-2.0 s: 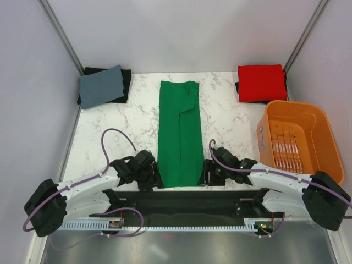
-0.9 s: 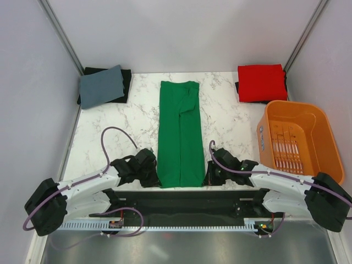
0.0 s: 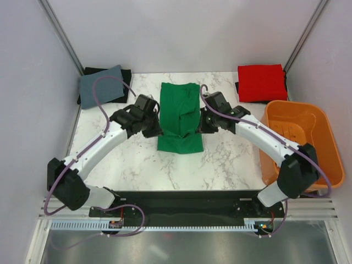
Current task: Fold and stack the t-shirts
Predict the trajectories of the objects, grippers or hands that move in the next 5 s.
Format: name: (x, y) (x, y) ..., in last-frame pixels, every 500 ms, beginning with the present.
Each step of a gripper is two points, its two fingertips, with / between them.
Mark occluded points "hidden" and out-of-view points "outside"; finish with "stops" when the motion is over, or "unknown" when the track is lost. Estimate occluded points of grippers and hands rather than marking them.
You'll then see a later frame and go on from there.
green t-shirt: (180, 118) (180, 117) (180, 116) (180, 116) (180, 116) (180, 116) (180, 118) (179, 129) (180, 132) (181, 128) (179, 128)
robot's left gripper: (162, 134)/(162, 134) (161, 121)/(161, 121) (156, 110)/(165, 106) (146, 129)/(158, 125) (151, 146)/(161, 141) (160, 148)/(162, 147) (160, 144)/(160, 144) (161, 157)/(161, 157) (160, 137)/(160, 137) (154, 114)/(162, 109) (146, 118)/(156, 113)
robot's right gripper: (197, 132)/(197, 132) (198, 119)/(198, 119) (191, 110)/(201, 112) (197, 133)/(208, 136) (197, 145)/(205, 148) (199, 146)/(199, 146) (200, 147)/(200, 147) (206, 154)/(206, 154) (204, 133)/(204, 133) (195, 105)/(203, 108) (200, 118)/(211, 122)

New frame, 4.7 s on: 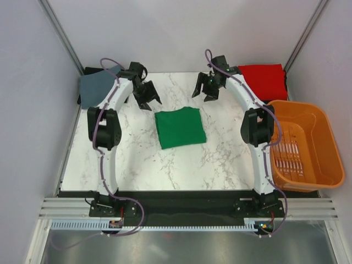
green t-shirt: (181, 128) (178, 128) (176, 128) (175, 129) (175, 129) (175, 130) (183, 125) (218, 104) (240, 81) (242, 77) (257, 71)
robot's left gripper: (152, 109)/(161, 104) (145, 127)/(155, 122) (133, 158)/(144, 154) (132, 157)/(142, 153) (132, 155)/(143, 152) (133, 155)/(143, 152) (130, 149)/(140, 146) (127, 149)/(137, 146) stops
robot's right gripper: (193, 97)/(204, 101) (199, 127)/(211, 131) (186, 144)/(196, 146) (190, 134)/(203, 136) (194, 120)/(203, 123) (190, 126)/(190, 126) (199, 113)/(199, 113) (228, 92)/(228, 92) (247, 66)/(247, 66) (255, 61)/(255, 61) (269, 55)/(269, 55)

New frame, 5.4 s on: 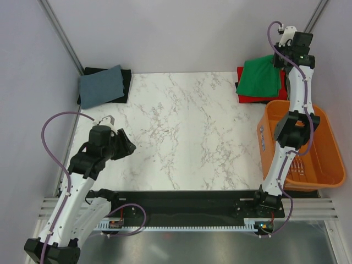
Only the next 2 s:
robot's right gripper: (272, 61)/(272, 61) (277, 60)/(277, 60) (282, 65)/(300, 65) (278, 53)/(298, 59) (227, 100)/(242, 105)

